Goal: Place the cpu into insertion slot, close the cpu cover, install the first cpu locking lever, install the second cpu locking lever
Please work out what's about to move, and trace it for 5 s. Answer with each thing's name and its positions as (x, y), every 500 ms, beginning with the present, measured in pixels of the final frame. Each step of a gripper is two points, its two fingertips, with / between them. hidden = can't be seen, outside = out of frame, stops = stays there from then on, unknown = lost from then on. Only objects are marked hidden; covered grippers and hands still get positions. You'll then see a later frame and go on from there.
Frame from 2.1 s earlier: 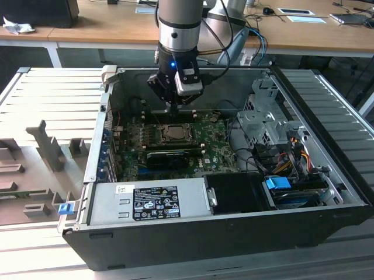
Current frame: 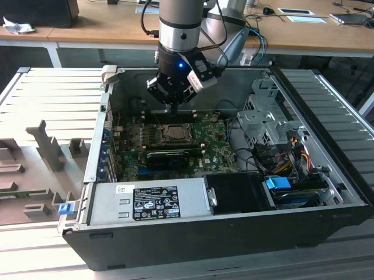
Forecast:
gripper: (179, 119)/(178, 119) (171, 119)/(171, 119) (162, 119)/(162, 119) (158, 120)/(158, 120) (157, 121)/(156, 121) (154, 121)/(154, 121) (151, 121)/(151, 121) (150, 122)/(149, 122) (149, 122)/(148, 122) (149, 119)/(148, 119) (149, 116)/(149, 116)

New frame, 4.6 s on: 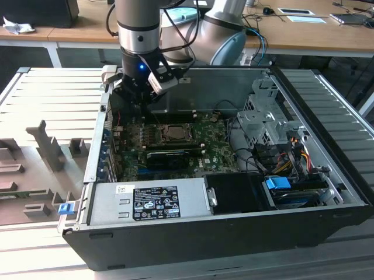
first metal CPU locking lever: (155, 118) (155, 118) (156, 118) (157, 117) (158, 116) (159, 116) (166, 117) (173, 119) stops
gripper: (149, 119)/(148, 119) (149, 116)/(149, 116) (152, 114)/(151, 114) (156, 114)/(156, 114) (158, 114)/(157, 114) (159, 114)/(159, 114) (165, 114)/(165, 114) (170, 115)/(169, 115) (172, 113)/(172, 113) (173, 115)/(173, 115) (174, 117)/(174, 117)

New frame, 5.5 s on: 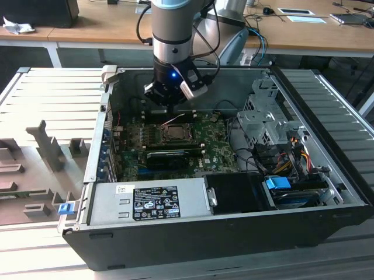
gripper: (175, 118)/(175, 118) (177, 119)/(176, 119) (179, 120)/(179, 120) (179, 120)/(179, 120) (179, 120)/(179, 120) (179, 120)/(179, 120) (180, 121)/(180, 121) (183, 121)/(183, 121) stops

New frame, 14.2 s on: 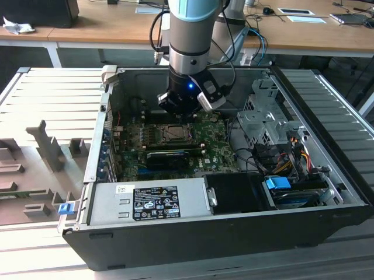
second metal CPU locking lever: (185, 134) (185, 134) (185, 134) (184, 134) (182, 134) (179, 136) (178, 137) (177, 138) (177, 139) stops
gripper: (188, 126)/(188, 126) (188, 126)/(188, 126) (188, 128)/(188, 128) (187, 130)/(187, 130) (187, 133)/(187, 133) (187, 137)/(186, 137) (187, 141)/(186, 141) (184, 142)/(184, 142) (178, 143)/(177, 143) (174, 145)/(174, 145) (170, 146)/(170, 146)

